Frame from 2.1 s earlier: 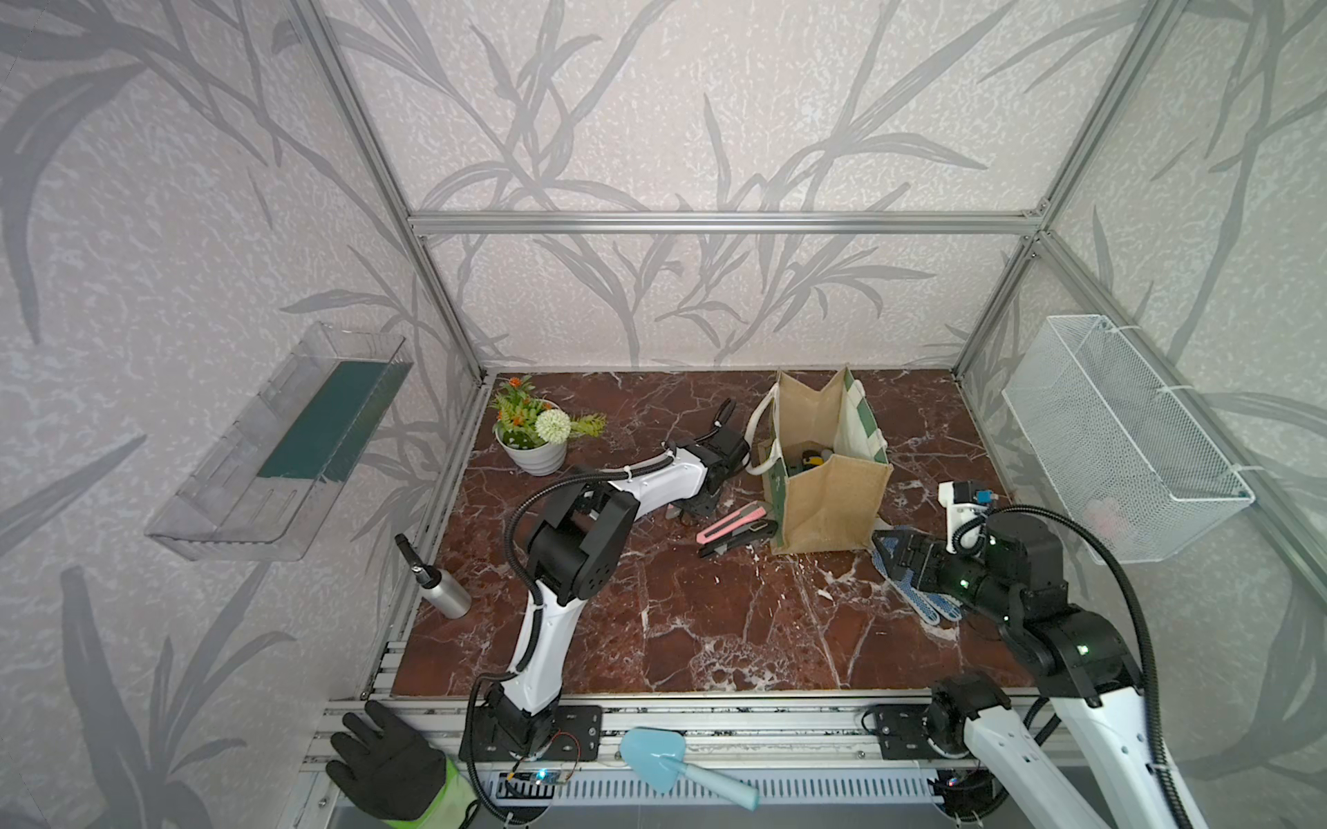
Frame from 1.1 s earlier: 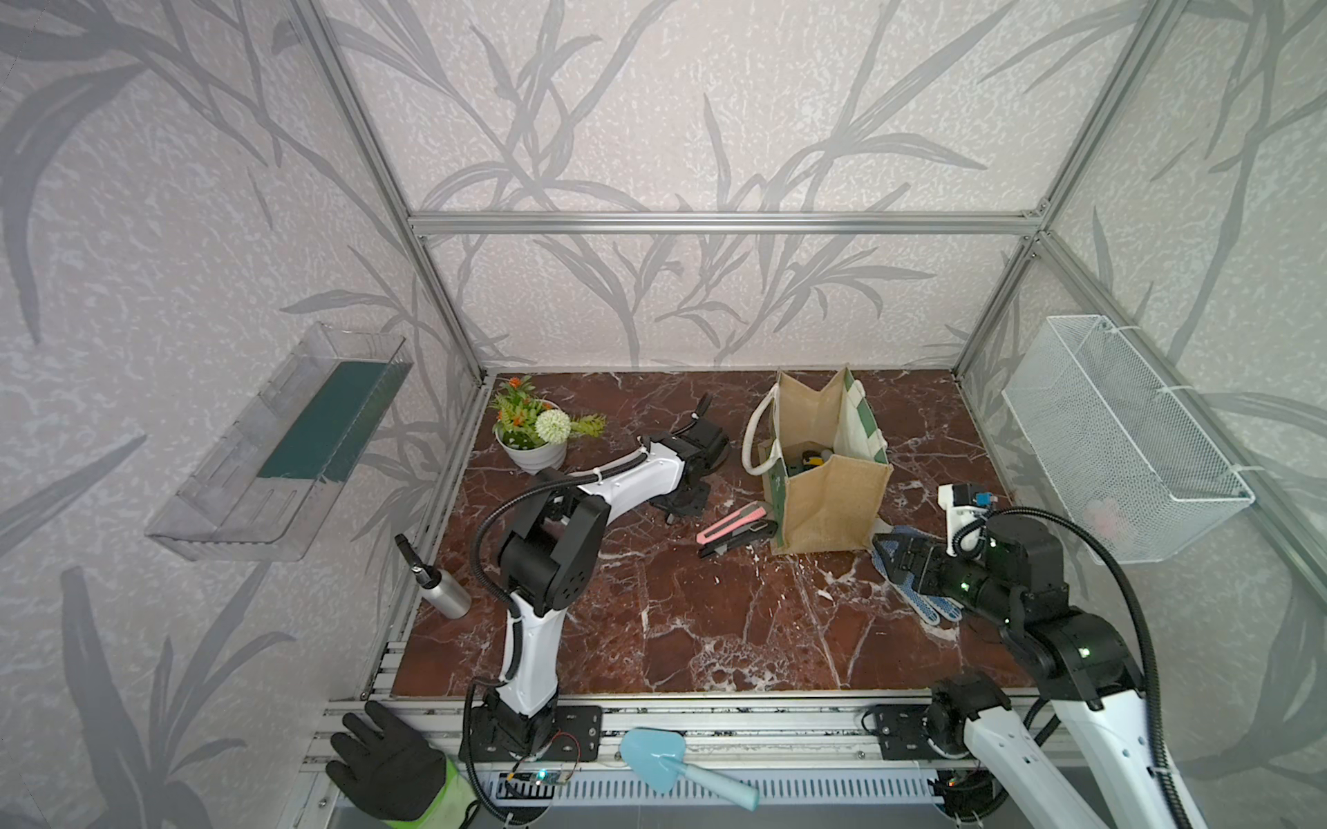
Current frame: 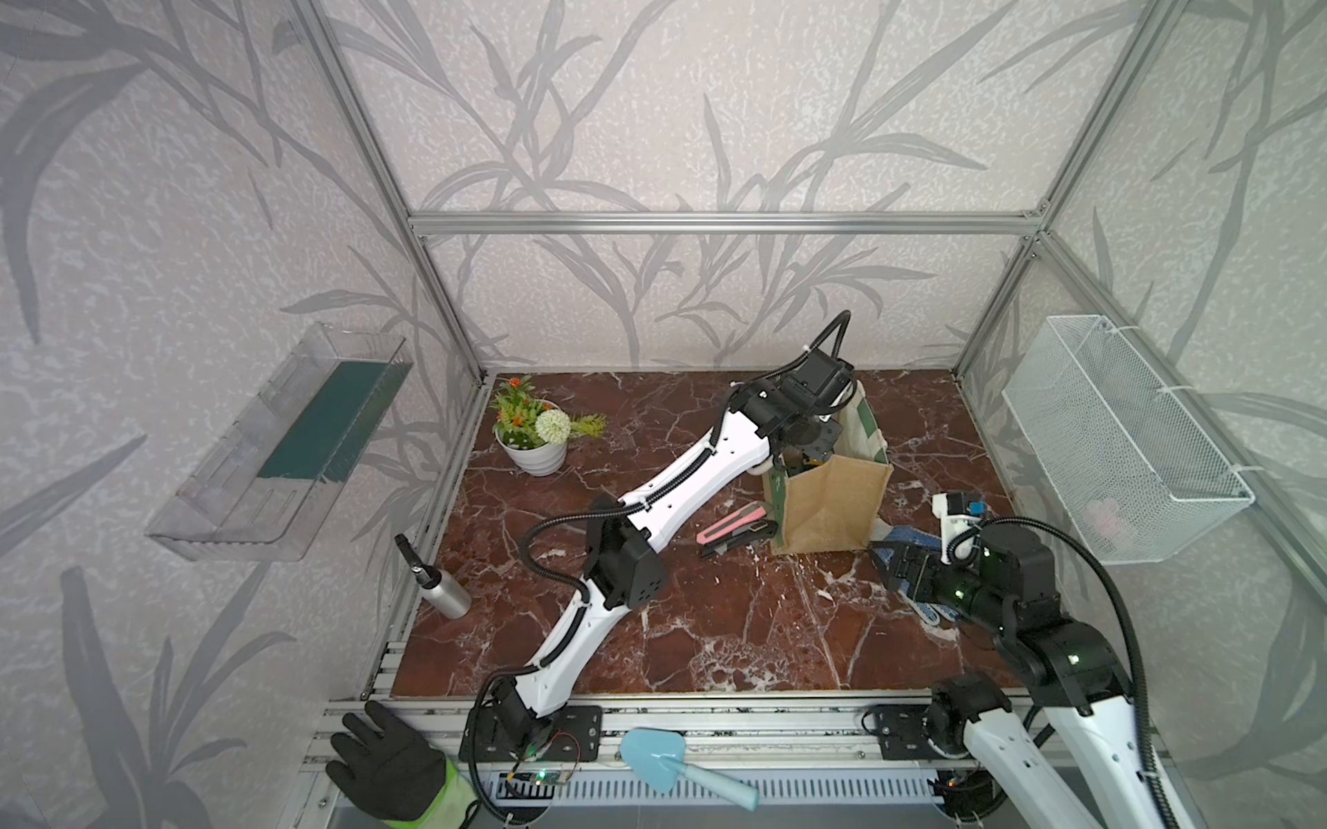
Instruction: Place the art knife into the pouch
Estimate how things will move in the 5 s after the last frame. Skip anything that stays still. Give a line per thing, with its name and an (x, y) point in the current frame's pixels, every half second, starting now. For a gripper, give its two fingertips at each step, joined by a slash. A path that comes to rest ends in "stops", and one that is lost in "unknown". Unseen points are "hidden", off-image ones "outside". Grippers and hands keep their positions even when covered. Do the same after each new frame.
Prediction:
pink utility knife: (730, 522) (730, 522) (730, 522) (730, 522) (730, 522) (730, 522) (733, 521) (728, 522) (708, 525) (692, 525) (698, 506)
robot's left gripper: (813, 427)/(818, 431) (787, 412)/(834, 441) (692, 427)/(746, 449) (672, 507)/(712, 523) (696, 517)/(727, 533) (713, 513)/(737, 527) (730, 508)/(750, 520) (738, 506)/(747, 512) (708, 509)/(718, 514) (693, 512)/(702, 515) (702, 490)/(712, 493)

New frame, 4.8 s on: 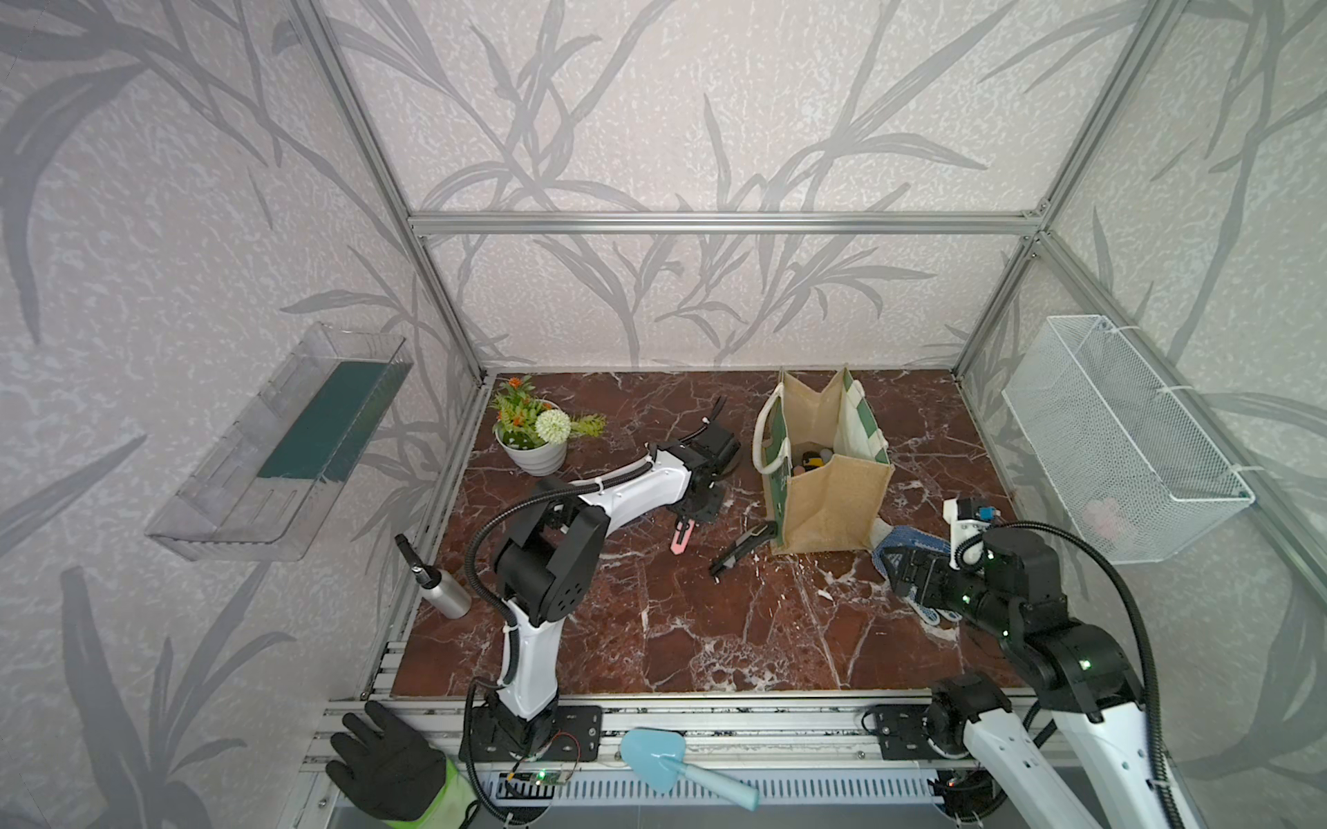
pink utility knife: (688, 522) (717, 481) (776, 432) (815, 433) hidden hidden hidden hidden hidden hidden hidden
robot's left gripper: (692, 507)/(701, 511) (715, 460)/(725, 463) (771, 398)/(781, 402) (823, 414)/(832, 421) (814, 400)/(847, 426) (779, 401)/(814, 427) (692, 483)/(729, 502) (710, 530)/(742, 552) (734, 536)/(762, 559) (744, 541)/(754, 550) (719, 534)/(729, 542)

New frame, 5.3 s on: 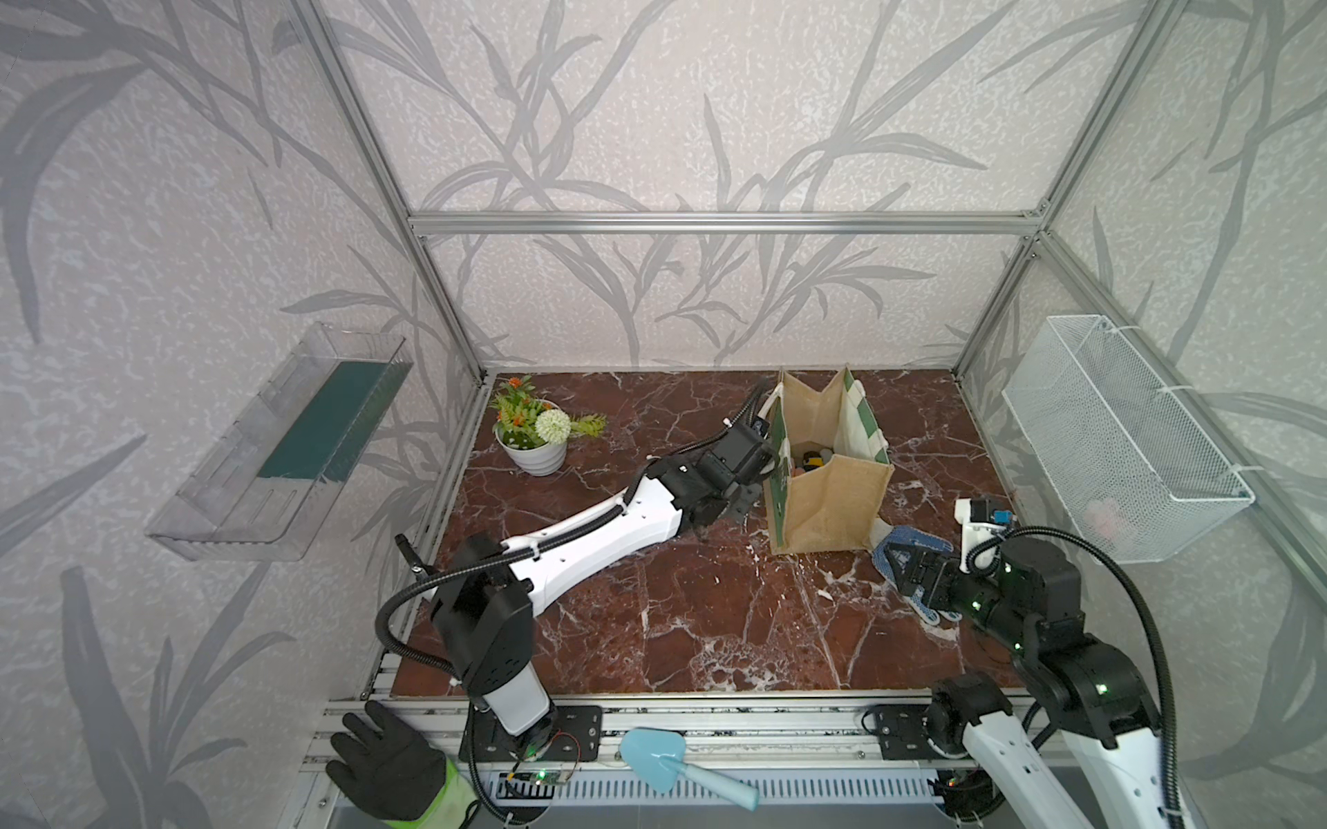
black utility knife: (728, 506) (777, 468) (817, 437) hidden hidden hidden hidden hidden hidden hidden hidden
robot's left gripper: (729, 480)/(740, 486) (782, 398)/(794, 406) (837, 404)/(849, 413) (793, 394)/(840, 431) (627, 426)/(686, 445) (498, 500)/(556, 487) (495, 502)/(546, 486) (516, 487)/(565, 477) (523, 485)/(571, 478) (523, 485)/(572, 478) (524, 475)/(573, 469)
robot's right gripper: (886, 547)/(930, 554) (887, 549)/(932, 557) (889, 552)/(934, 561) (895, 537)/(949, 552) (911, 502)/(966, 522) (908, 507)/(965, 522) (879, 485)/(932, 490) (861, 482)/(910, 480) stops

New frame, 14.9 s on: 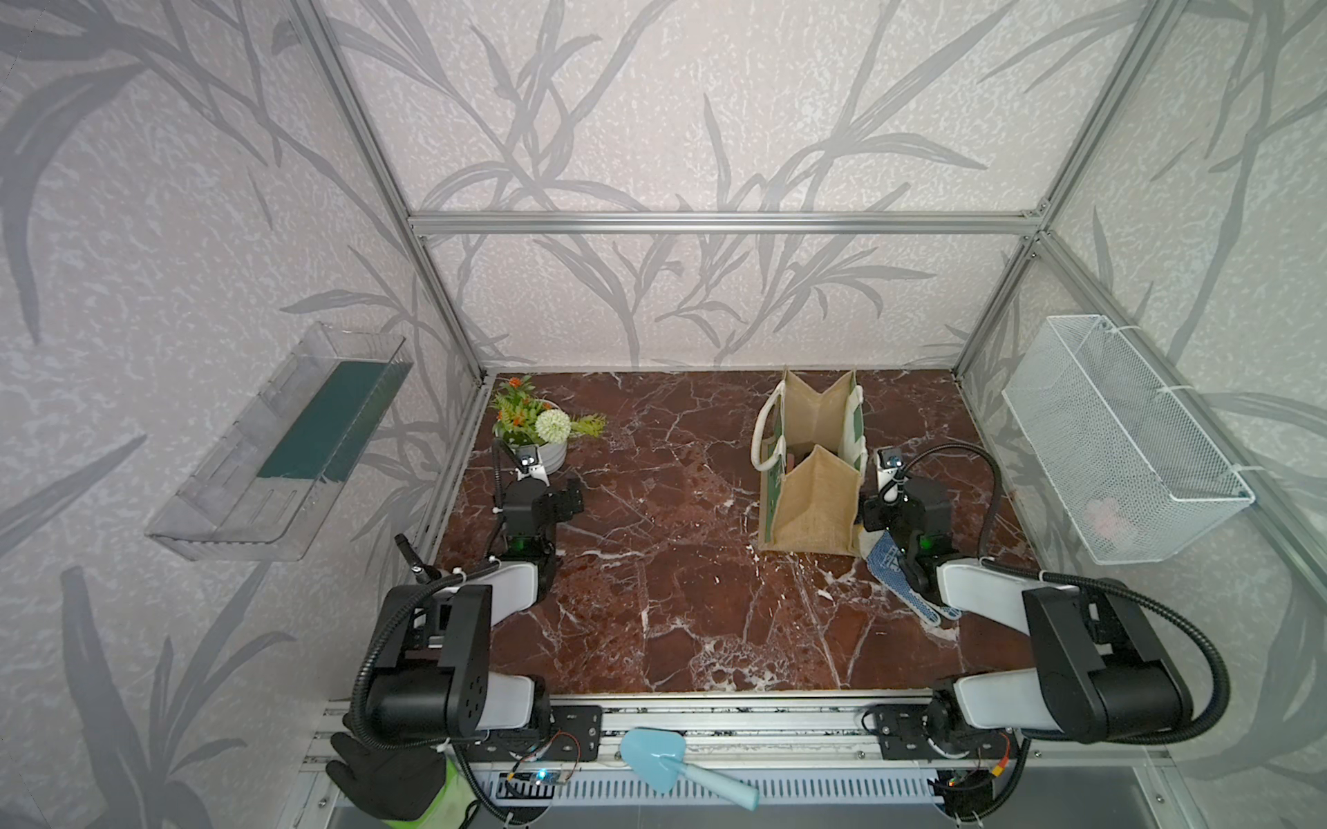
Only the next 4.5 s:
brown and green tote pouch: (811, 464) (811, 464) (811, 464) (811, 464) (811, 464) (802, 466) (784, 468) stops
blue work glove: (908, 574) (908, 574) (908, 574) (908, 574) (908, 574) (898, 575) (876, 578) stops
robot's left gripper: (518, 481)/(568, 474) (518, 481)/(569, 474) (519, 481)/(569, 474) (519, 481)/(570, 474) (520, 481)/(570, 474) (520, 481)/(570, 474) (509, 458)/(562, 445) (519, 473)/(570, 457) (518, 476)/(569, 460) (510, 495)/(560, 480)
robot's right gripper: (849, 486)/(897, 475) (849, 486)/(897, 475) (849, 486)/(897, 475) (850, 489)/(898, 479) (849, 486)/(896, 476) (835, 492)/(880, 475) (832, 478)/(880, 458) (840, 457)/(892, 439) (854, 486)/(908, 476) (859, 501)/(909, 495)

